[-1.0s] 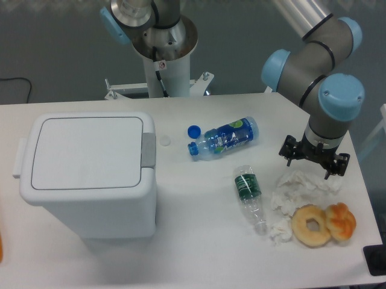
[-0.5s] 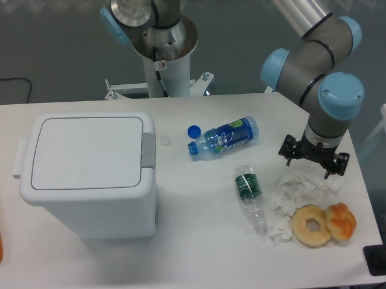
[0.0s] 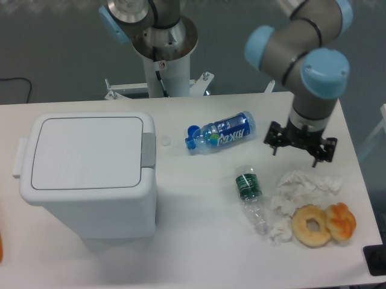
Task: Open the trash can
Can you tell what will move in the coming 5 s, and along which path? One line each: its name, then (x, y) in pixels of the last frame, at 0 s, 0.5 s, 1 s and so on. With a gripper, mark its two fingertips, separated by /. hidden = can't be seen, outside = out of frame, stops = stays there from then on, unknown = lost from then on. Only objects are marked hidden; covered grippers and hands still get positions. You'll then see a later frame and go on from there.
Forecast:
white trash can lid: (87, 153) (87, 153) (87, 153) (87, 153) (87, 153) (87, 153) (78, 148) (46, 130) (25, 129) stops
gripper: (319, 165)/(282, 154) (261, 153)/(223, 140) (212, 149)/(187, 141) (188, 147)/(184, 146) (171, 153)/(166, 153) (160, 154)/(156, 153) (155, 152)/(150, 151) (156, 153)/(151, 152) (161, 155)/(152, 153) (220, 152)/(186, 149) (266, 167)/(227, 169)

